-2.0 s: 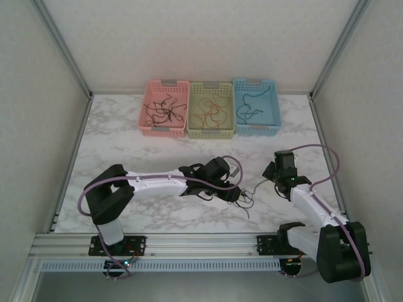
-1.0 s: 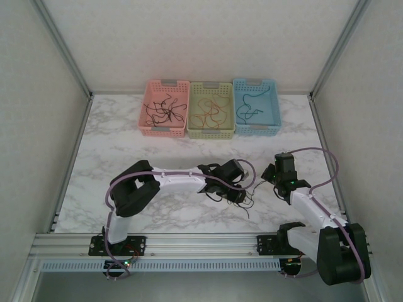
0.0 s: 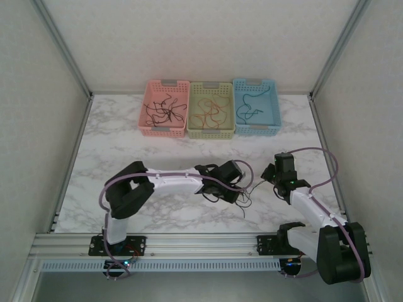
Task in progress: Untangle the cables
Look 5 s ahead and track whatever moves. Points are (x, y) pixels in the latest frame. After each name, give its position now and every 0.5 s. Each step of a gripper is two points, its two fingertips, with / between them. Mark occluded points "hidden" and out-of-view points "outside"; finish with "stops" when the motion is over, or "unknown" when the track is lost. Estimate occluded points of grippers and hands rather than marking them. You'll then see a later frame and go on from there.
black cable: (238, 201) (207, 182) (179, 172) (172, 161) (176, 145) (181, 129) (175, 118) (169, 116) stops
thin black cable: (246, 193) (241, 180) (250, 166) (255, 160) (255, 160) (255, 160) (255, 160) (255, 160) (249, 162) (235, 166) (223, 167)
robot's left gripper: (238, 194)/(238, 194) (200, 175)/(200, 176) (162, 164)/(162, 164) (173, 165)/(173, 165) (180, 153)/(181, 153) (180, 124)/(180, 124) (165, 107)/(165, 107) (156, 110)/(168, 104) (161, 122)/(175, 117) (166, 170)/(179, 168) (177, 167)/(188, 168)
robot's right gripper: (270, 170)/(270, 170) (270, 170)/(270, 170) (270, 170)/(270, 170) (270, 170)/(270, 170) (270, 170)/(270, 170) (270, 170)/(270, 170) (270, 170)/(270, 170) (269, 170)/(269, 170) (266, 169)/(266, 169) (232, 149)/(232, 149) (215, 141)/(215, 141)

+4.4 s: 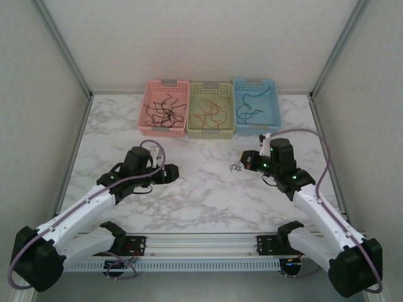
thin black cable: (237, 166) (226, 167) (214, 168) (207, 169) (205, 171) (191, 164) (177, 131) (171, 104) (171, 108) (171, 113) (171, 114)
robot's left gripper: (165, 169)/(178, 167) (175, 167)/(186, 167) (185, 167)/(196, 171) (202, 156)/(215, 163) (213, 157)/(217, 160) (204, 155)/(205, 156) (175, 104)/(175, 104) (170, 70)/(170, 70) (166, 83)/(174, 81) (153, 92)/(168, 88) (108, 147)/(131, 137)
robot's right gripper: (240, 155)/(240, 155) (217, 139)/(217, 139) (215, 141)/(215, 141) (215, 142)/(215, 142) (215, 142)/(215, 142) (219, 148)/(232, 148) (239, 168)/(252, 167) (241, 164)/(254, 164) (241, 164)/(254, 164) (241, 164)/(254, 165) (250, 155)/(267, 156)

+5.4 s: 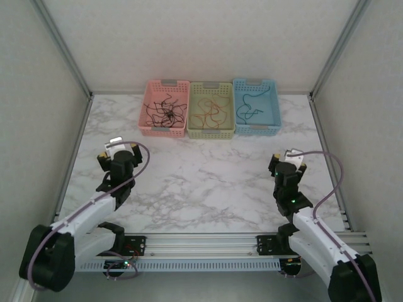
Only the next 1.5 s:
robot's left gripper: (105, 151)/(129, 142) (107, 149)/(127, 142) (113, 143)/(135, 139) (113, 143)/(135, 139)
robot's right gripper: (279, 155)/(296, 160) (282, 154)/(296, 160) (265, 144)/(286, 147) (262, 146)/(283, 147)

